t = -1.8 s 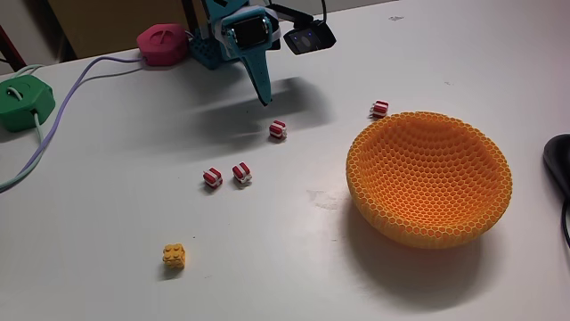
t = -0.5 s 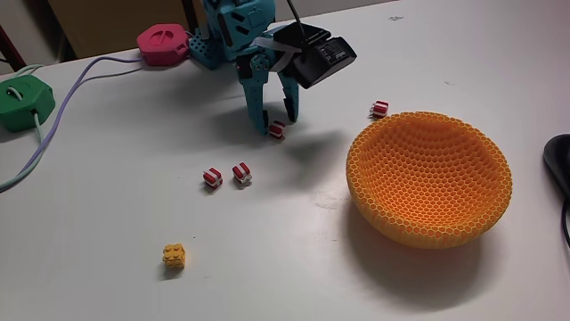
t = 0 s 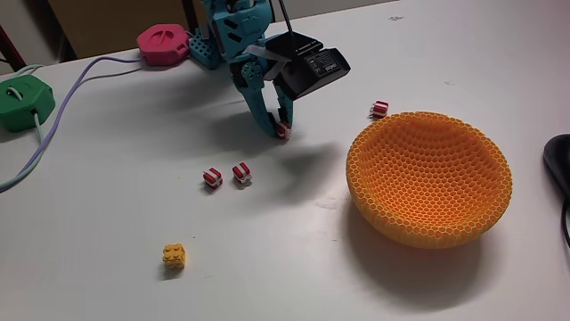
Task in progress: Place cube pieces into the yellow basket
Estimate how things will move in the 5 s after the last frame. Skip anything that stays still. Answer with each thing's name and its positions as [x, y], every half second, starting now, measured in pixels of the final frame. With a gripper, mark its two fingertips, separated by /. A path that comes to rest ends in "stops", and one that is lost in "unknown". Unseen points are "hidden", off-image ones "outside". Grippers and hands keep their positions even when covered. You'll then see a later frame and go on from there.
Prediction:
red and white cube: [282, 130] [374, 126] [408, 170] [423, 187] [424, 185] [424, 185] [428, 196] [430, 202] stops
red and white cube: [379, 110] [379, 110] [379, 110] [379, 110] [384, 109] [379, 94] [419, 156] [429, 188] [422, 188] stops
red and white cube: [212, 177] [212, 177] [212, 177] [212, 177] [212, 177] [212, 177] [212, 177] [212, 177] [215, 181] [224, 181] [236, 176]
teal gripper: [276, 136]/[289, 130] [364, 135]/[379, 127] [360, 107]/[394, 86] [350, 110]/[387, 82] [366, 119]/[390, 101] [374, 109]/[387, 99] [387, 122]/[417, 105] [285, 142]/[333, 127] [213, 167]/[263, 156] [220, 178]/[260, 169] [229, 178]/[259, 169]

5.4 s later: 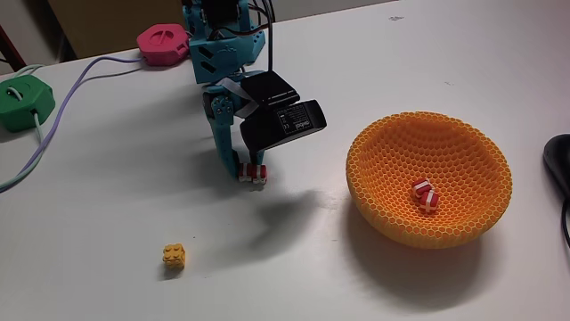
red and white cube: [246, 172] [251, 173] [281, 166] [405, 132] [412, 181] stops
red and white cube: [259, 174] [267, 177] [273, 179] [273, 180] [273, 180] [273, 180] [273, 180] [297, 160] [374, 161] [418, 203] [401, 197]
teal gripper: [237, 177]/[258, 169] [242, 177]/[261, 170] [271, 171]/[288, 164] [395, 141]/[411, 130] [346, 157]/[390, 136] [240, 168]/[287, 154] [247, 187]/[285, 175] [285, 168]/[307, 159] [354, 144]/[380, 129] [293, 168]/[346, 154] [171, 209]/[237, 208]

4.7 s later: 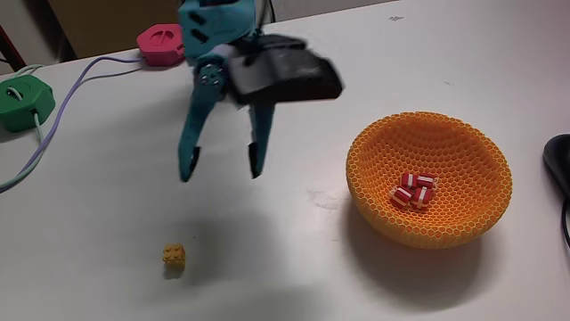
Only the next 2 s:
yellow studded cube: [174, 256] [174, 256] [174, 256] [294, 212] [413, 168]
teal gripper: [184, 181]/[255, 177] [162, 228]/[224, 229] [148, 260]/[203, 262] [275, 221]/[312, 214] [401, 182]/[422, 166]

